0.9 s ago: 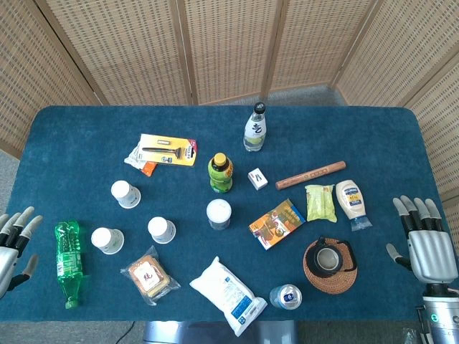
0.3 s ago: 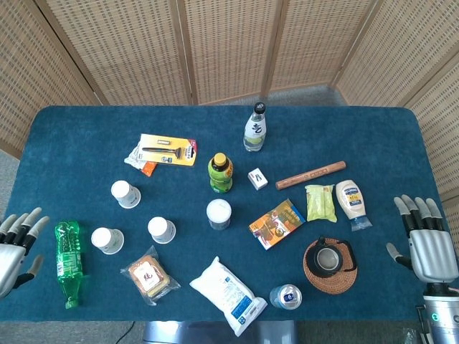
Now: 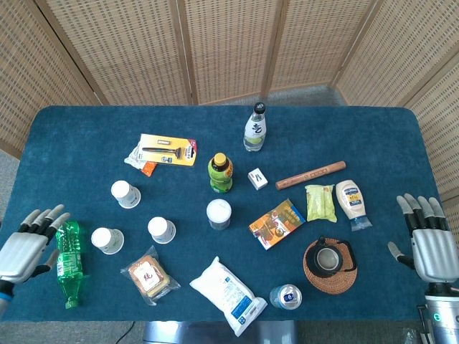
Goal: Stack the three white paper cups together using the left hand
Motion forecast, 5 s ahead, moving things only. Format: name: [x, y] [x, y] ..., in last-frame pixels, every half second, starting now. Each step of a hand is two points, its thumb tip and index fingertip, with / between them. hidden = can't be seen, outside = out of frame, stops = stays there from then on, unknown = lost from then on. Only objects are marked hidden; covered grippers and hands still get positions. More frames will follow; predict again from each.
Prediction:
white paper cup: [108, 241] [108, 241] [108, 241] [108, 241] [110, 241] [107, 225] [102, 191] [108, 185] [114, 186] [123, 191] [125, 193]
left robot hand: [57, 251]/[69, 214] [85, 249]/[101, 214] [83, 254]/[100, 210] [93, 252]/[109, 211] [97, 253]/[111, 225] [94, 237]/[107, 209] [90, 204]/[100, 176] [97, 197]/[105, 169] [103, 197]/[112, 169] [105, 194]/[115, 162] [104, 198]/[115, 164]

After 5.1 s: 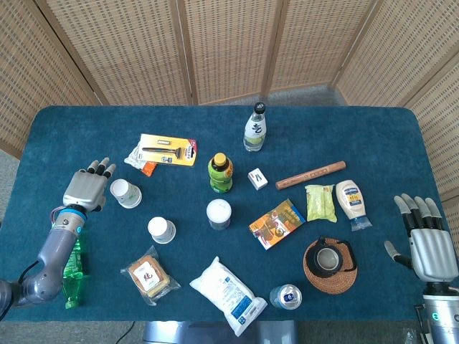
white paper cup: [125, 193] [126, 193] [129, 194] [140, 191] [143, 212] [150, 219] [155, 226] [160, 229] stops
white paper cup: [127, 194] [127, 195] [130, 195] [141, 193] [144, 214] [151, 220] [156, 226] [161, 229] stops
left robot hand: [104, 199]/[115, 165] [113, 203]/[123, 174] [117, 203]/[125, 180] [126, 201]/[136, 176] [128, 219]/[141, 194] [136, 225]/[148, 201] [140, 230]/[153, 207] [138, 229]/[158, 196] [120, 223]/[139, 188] [61, 238]/[67, 198] [28, 249]/[24, 208]

